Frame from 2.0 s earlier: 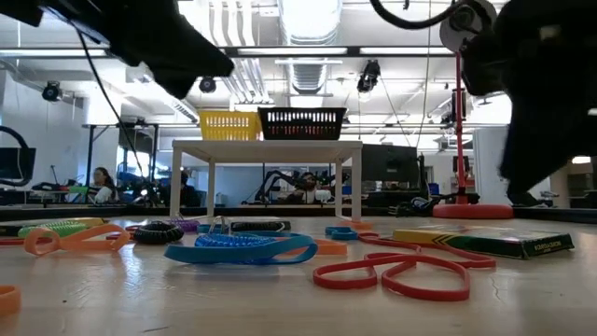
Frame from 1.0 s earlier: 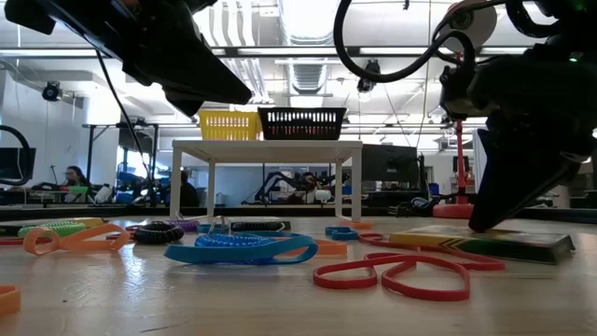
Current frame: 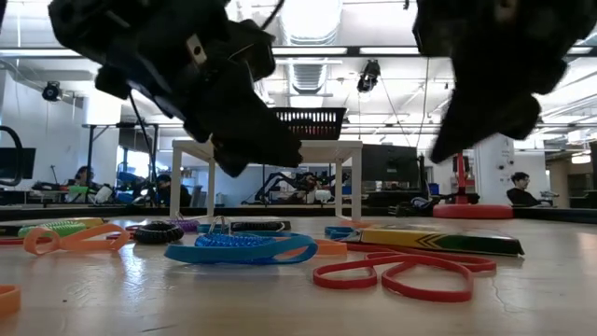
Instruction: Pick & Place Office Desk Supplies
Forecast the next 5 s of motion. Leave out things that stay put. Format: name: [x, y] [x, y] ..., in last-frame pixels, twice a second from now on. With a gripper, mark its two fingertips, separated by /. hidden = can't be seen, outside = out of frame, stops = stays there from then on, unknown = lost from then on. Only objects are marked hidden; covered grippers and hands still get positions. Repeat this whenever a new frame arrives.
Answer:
yellow and green Crayola crayon box: [437, 239] [425, 237] [414, 235] [390, 221] [350, 189] [307, 158] [275, 139] [291, 155] [325, 197] [332, 227] [332, 227]
red rubber band: [422, 256] [420, 255] [419, 255] [411, 253] [393, 248] [361, 240] [329, 232] stops
robot's left gripper: [302, 166]/[299, 153] [330, 239]/[334, 233] [337, 252]/[343, 243] [346, 244]/[352, 233] [332, 190]/[332, 190] [277, 88]/[276, 87] [241, 92]/[240, 91] [241, 92]/[240, 90] [226, 56]/[217, 42] [236, 59]/[226, 45] [253, 148]/[251, 141]
robot's right gripper: [433, 162]/[434, 163] [553, 214]/[542, 222] [517, 251]/[505, 247] [497, 241]/[486, 239] [513, 211]/[497, 213] [377, 106]/[383, 121] [292, 89]/[297, 102] [282, 89]/[282, 97] [261, 108]/[261, 108] [317, 94]/[317, 94] [398, 200]/[406, 207]

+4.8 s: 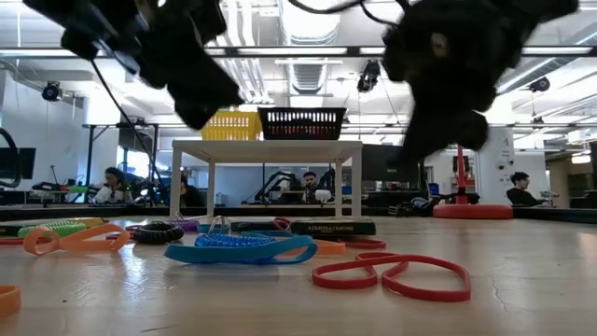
yellow and green Crayola crayon box: [332, 227] [332, 227] [332, 223] [331, 218] [331, 214] [336, 159] [309, 68] [309, 39] [310, 10] [313, 12] [306, 23]
robot's left gripper: [242, 107]/[236, 95] [285, 184]/[285, 182] [293, 217]/[293, 216] [298, 226]/[298, 225] [297, 227]/[298, 226] [280, 145]/[280, 142] [237, 55]/[234, 51] [260, 38]/[237, 6] [282, 42]/outside [290, 40]/[273, 3] [297, 16]/outside
robot's right gripper: [401, 168]/[402, 169] [368, 199]/[388, 218] [356, 211]/[376, 231] [348, 214]/[370, 236] [328, 204]/[343, 222] [340, 158]/[342, 161] [312, 65]/[314, 68] [291, 0]/[293, 5] [299, 6]/[300, 10] [319, 3]/[320, 7] [312, 21]/[313, 25]

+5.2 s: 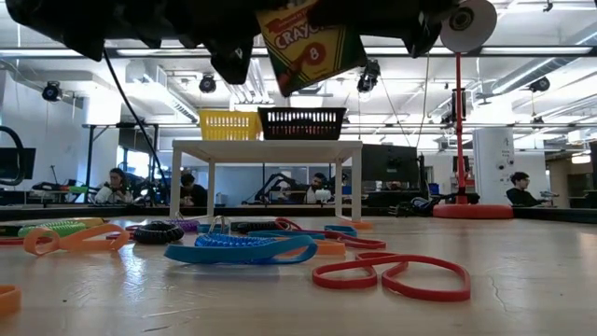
yellow and green Crayola crayon box: [304, 25] [275, 19] [221, 18] [225, 72] [231, 99] [234, 105] [224, 112] hidden hidden hidden hidden
robot's left gripper: [293, 9]/outside [262, 2]/outside outside [224, 73]/[225, 72] [230, 90]/[232, 88] [235, 102]/[236, 100] [229, 107]/[233, 102] [230, 77]/[236, 67] [181, 93]/[184, 90] [201, 127]/[203, 127] [189, 124]/[191, 125]
robot's right gripper: [312, 23]/[314, 27] [384, 82]/[387, 94] [337, 111]/[348, 124] [327, 107]/[339, 119] [326, 106]/[338, 117] stops

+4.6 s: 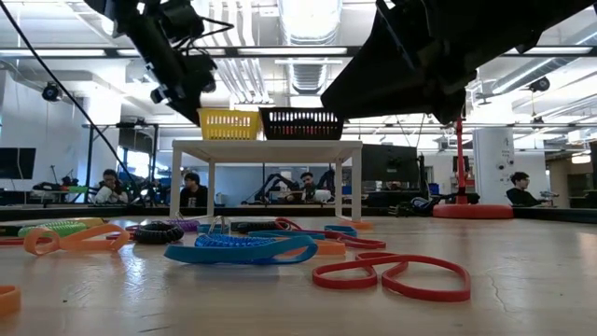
red rubber band: [329, 232] [329, 232] [329, 232] [329, 232] [329, 232] [329, 232] [333, 229] [344, 205] [330, 145] [316, 85] [300, 78]
robot's left gripper: [203, 125]/[204, 125] [181, 124]/[182, 125] [165, 113]/[165, 113] [154, 56]/[154, 56] [147, 102]/[147, 102] [149, 114]/[149, 113] [152, 108]/[152, 108] [157, 112]/[152, 102] [172, 108]/[170, 105] [195, 89]/[198, 92] [214, 41]/[218, 42]
robot's right gripper: [326, 104]/[336, 114] [326, 106]/[336, 115] [308, 147]/[320, 154] [303, 103]/[314, 114] [324, 166]/[337, 171] [348, 211]/[356, 210] [369, 245]/[370, 243] [374, 147]/[374, 147] [341, 50]/[341, 50] [307, 2]/[308, 2] [297, 44]/[298, 44]

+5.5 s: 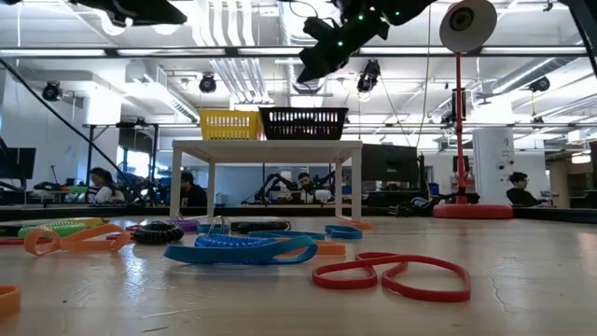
orange rubber band: [354, 225] [354, 225] [354, 225] [354, 225] [354, 225] [354, 225] [354, 225] [347, 225] [336, 208] [284, 100] [286, 94]
robot's left gripper: [186, 19]/[189, 18] [179, 33]/[181, 33] [177, 48]/[180, 47] [169, 70]/[172, 68] [171, 75]/[173, 72] [173, 90]/[174, 88] [174, 89]/[175, 87] [175, 87]/[176, 84] stops
robot's right gripper: [299, 82]/[299, 81] [301, 72]/[301, 72] [303, 88]/[303, 88] [304, 102]/[307, 103] [303, 96]/[307, 99] [338, 166]/[335, 166] [358, 215]/[359, 211] [365, 227]/[364, 226] [352, 212]/[352, 212] [285, 73]/[285, 73] [285, 91]/[285, 91]

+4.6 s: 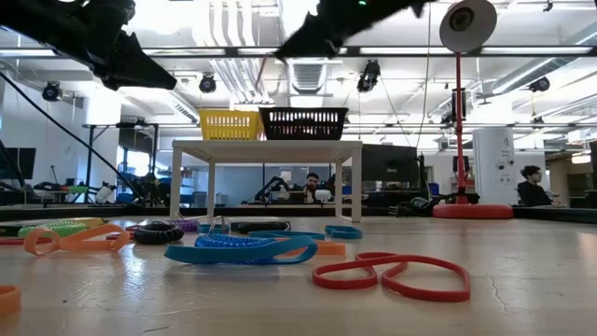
orange rubber band: [271, 75] [290, 99] [304, 118] hidden hidden hidden hidden hidden hidden hidden hidden
black spiral wrist coil: [262, 227] [262, 227] [262, 227] [262, 227] [262, 227] [262, 227] [263, 227] [264, 228] [281, 199] [295, 156] [297, 104]
robot's left gripper: [176, 85]/[177, 82] [175, 85]/[177, 83] [176, 86]/[177, 83] [176, 85]/[177, 82] [175, 86]/[174, 82] [174, 114]/[170, 110] [186, 137]/[183, 131] [184, 124]/[180, 116] [184, 123]/[181, 114] [185, 122]/[181, 114] [192, 106]/[187, 100]
robot's right gripper: [276, 57]/[276, 57] [291, 100]/[291, 100] [302, 102]/[308, 104] [291, 79]/[294, 84] [339, 161]/[342, 163] [319, 157]/[321, 163] [272, 183]/[269, 182] [270, 224]/[265, 222] [278, 229]/[275, 229] [280, 56]/[279, 57] [289, 77]/[289, 78]

